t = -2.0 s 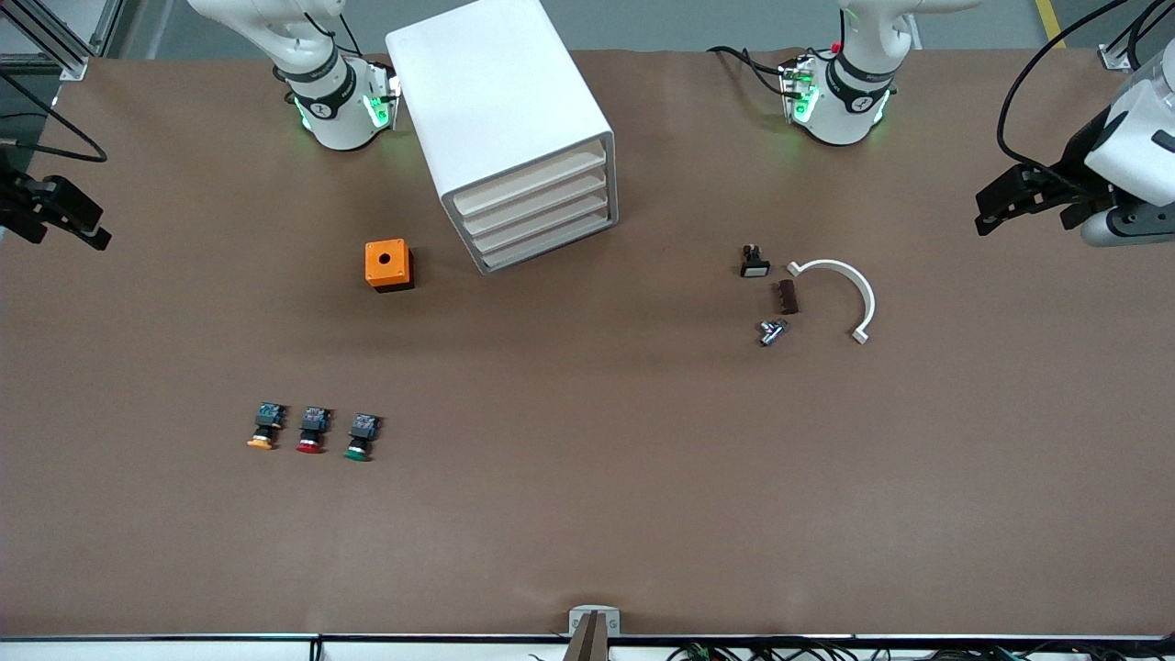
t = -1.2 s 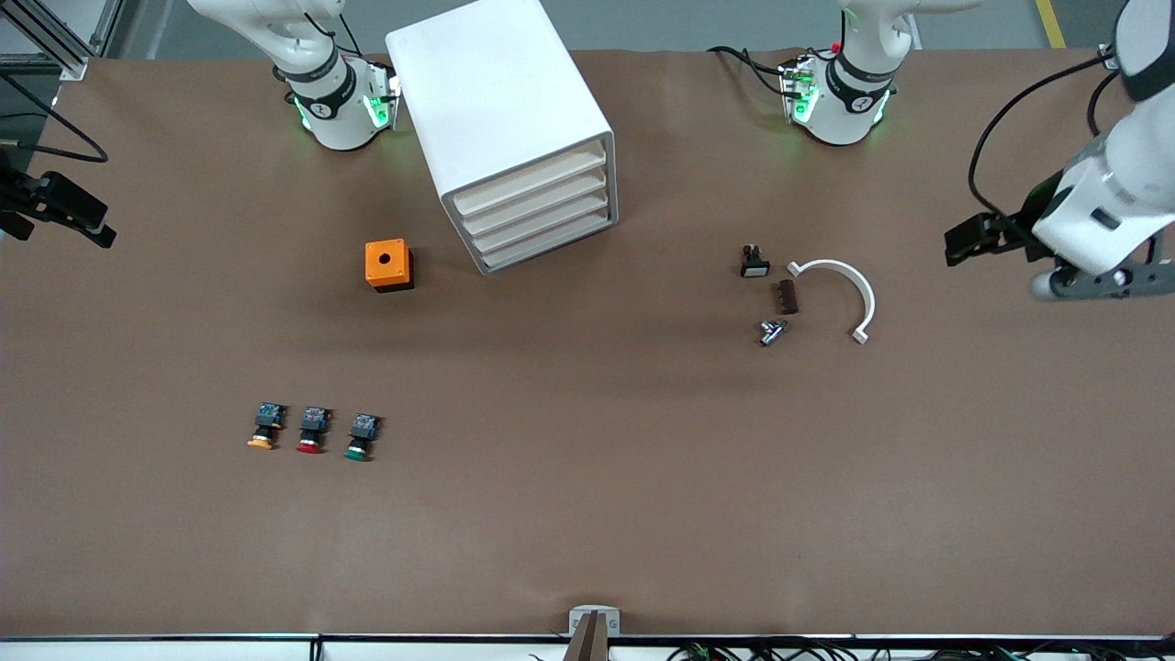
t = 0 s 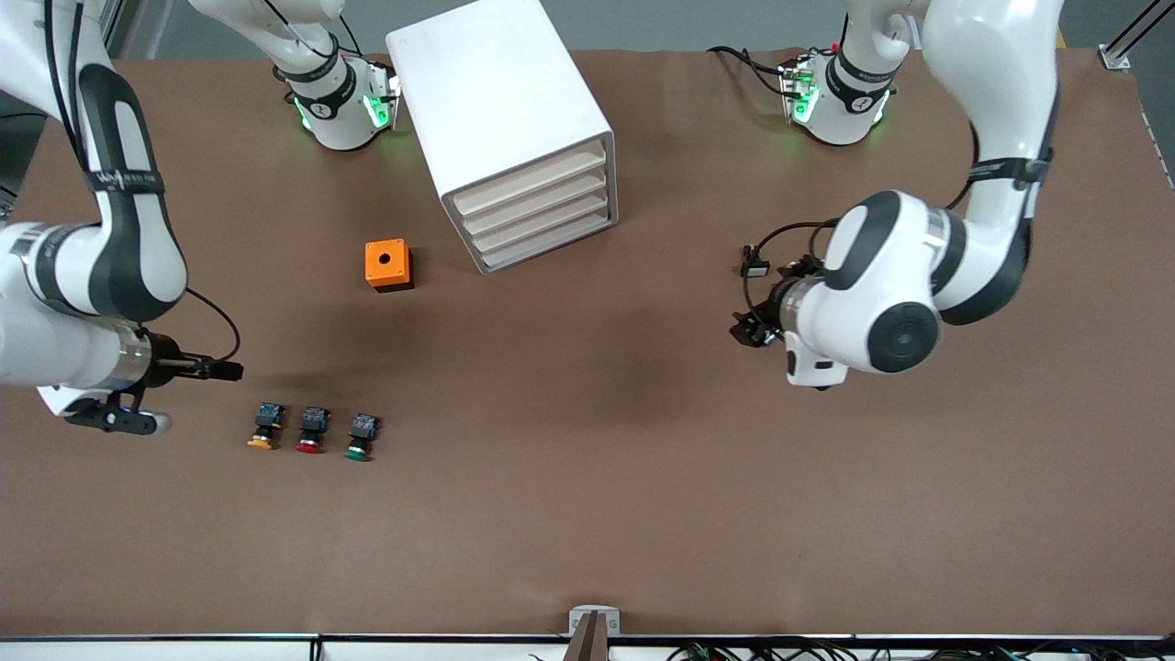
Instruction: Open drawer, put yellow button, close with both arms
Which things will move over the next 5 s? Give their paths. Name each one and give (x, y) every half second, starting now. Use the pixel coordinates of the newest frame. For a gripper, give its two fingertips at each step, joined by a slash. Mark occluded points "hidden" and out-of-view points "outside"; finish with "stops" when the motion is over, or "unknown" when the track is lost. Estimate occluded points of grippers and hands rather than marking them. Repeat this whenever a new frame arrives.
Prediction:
yellow push button: (266, 426) (266, 426) (266, 426) (266, 426) (265, 427) (258, 428) (234, 424) (235, 399) (281, 354) (381, 296) (452, 259)
white cabinet drawer: (520, 154) (520, 154) (520, 154) (520, 154) (520, 154) (520, 154) (520, 154) (529, 174) (541, 201) (549, 213) (551, 218)
robot's left gripper: (736, 315)/(776, 274) (663, 291)/(681, 242) (609, 276)/(607, 228) (575, 242)/(563, 204) (562, 210)/(552, 180) (560, 198)/(551, 173) (552, 185)/(546, 168) (554, 186)/(553, 182) (578, 230)/(577, 225) (586, 242)/(585, 237) (589, 247)/(588, 242)
robot's right gripper: (185, 364)/(237, 372) (234, 385)/(279, 393) (246, 396)/(289, 405) (252, 401)/(291, 409) (263, 406)/(282, 410) (258, 404)/(277, 407) (228, 402)/(250, 405) (235, 371)/(256, 377) (295, 320)/(315, 333) (402, 265)/(419, 285) (477, 228)/(491, 251)

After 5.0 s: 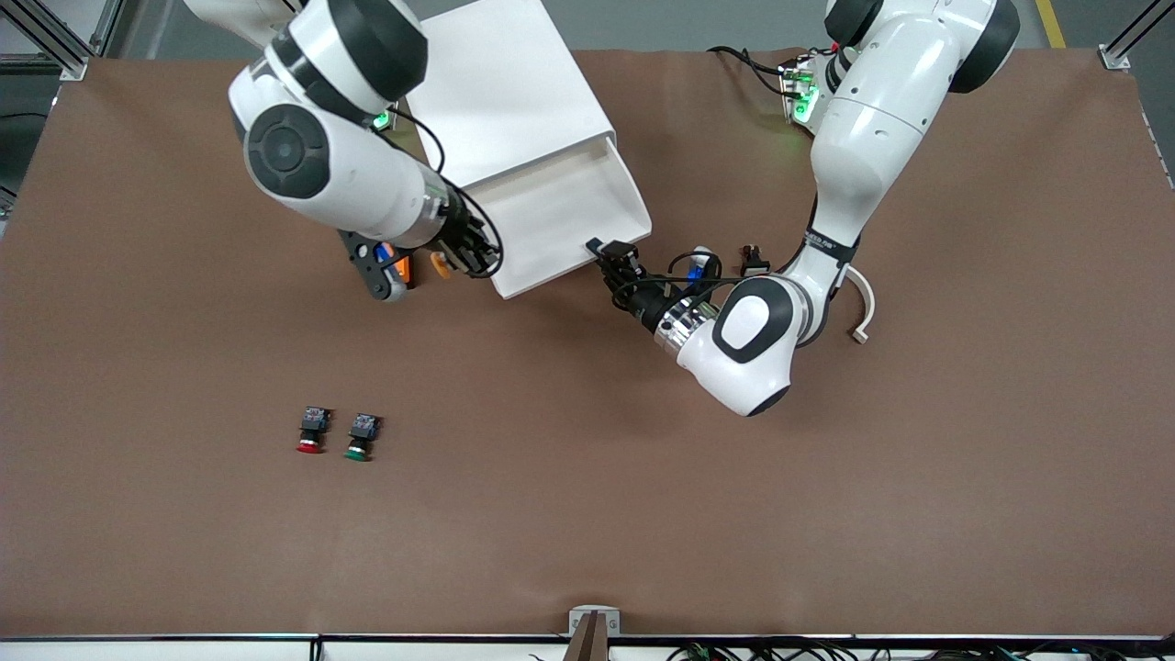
yellow push button: (455, 257) (511, 248) (539, 243) (550, 252) (549, 250) (549, 250) (549, 250) (549, 250) (549, 250) (549, 250) hidden
robot's left gripper: (589, 248)/(589, 242) (609, 279)/(606, 245) (659, 315)/(655, 268) (661, 326)/(670, 274) (664, 357)/(680, 305) (661, 361)/(688, 313) (658, 364)/(690, 320) (628, 357)/(674, 326) (593, 344)/(644, 323) (556, 308)/(608, 293) (539, 273)/(591, 261)
robot's right gripper: (481, 227)/(494, 250) (533, 227)/(542, 250) (562, 227)/(569, 248) (557, 222)/(570, 263) (449, 278)/(484, 323) (291, 331)/(343, 361) (119, 320)/(188, 326) (73, 271)/(147, 275) (57, 249)/(134, 253) (39, 249)/(117, 254) (35, 249)/(113, 255)

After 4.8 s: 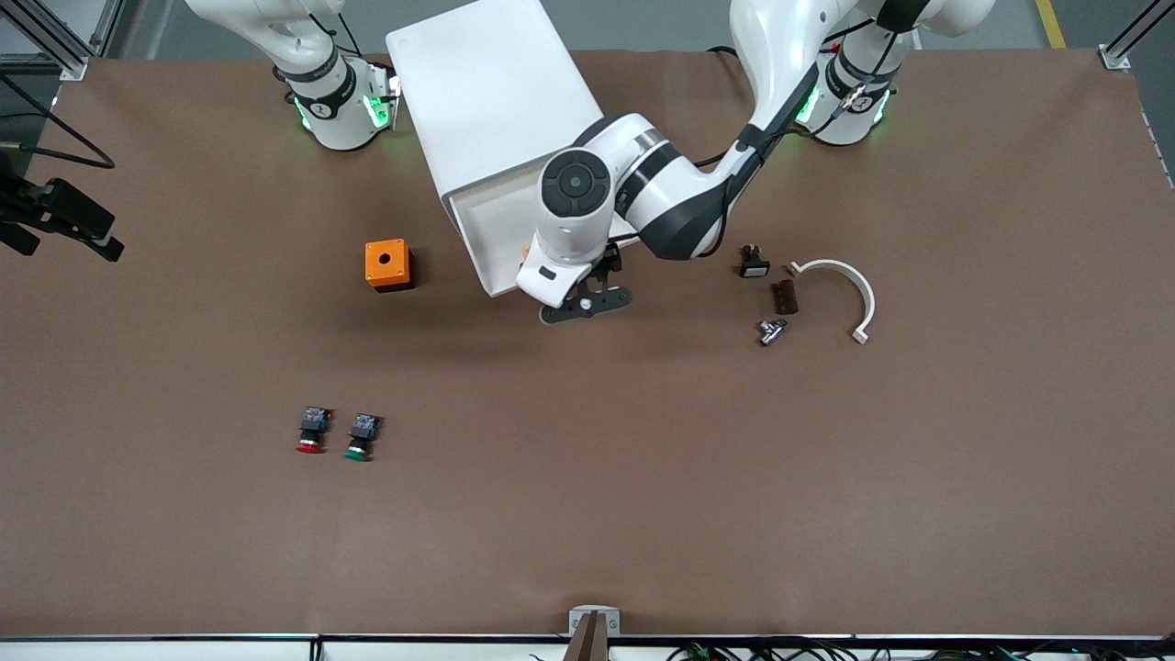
white cabinet drawer: (545, 217) (532, 186) (523, 164) (521, 158) stops
robot's left gripper: (542, 289)/(594, 276) (525, 246)/(576, 232) (506, 215)/(556, 201) (506, 204)/(555, 190) (511, 206)/(559, 192) (604, 317)/(654, 292) (746, 324)/(803, 289) (874, 324)/(933, 289) (946, 290)/(1012, 261) (991, 235)/(1064, 219) (983, 210)/(1058, 199)

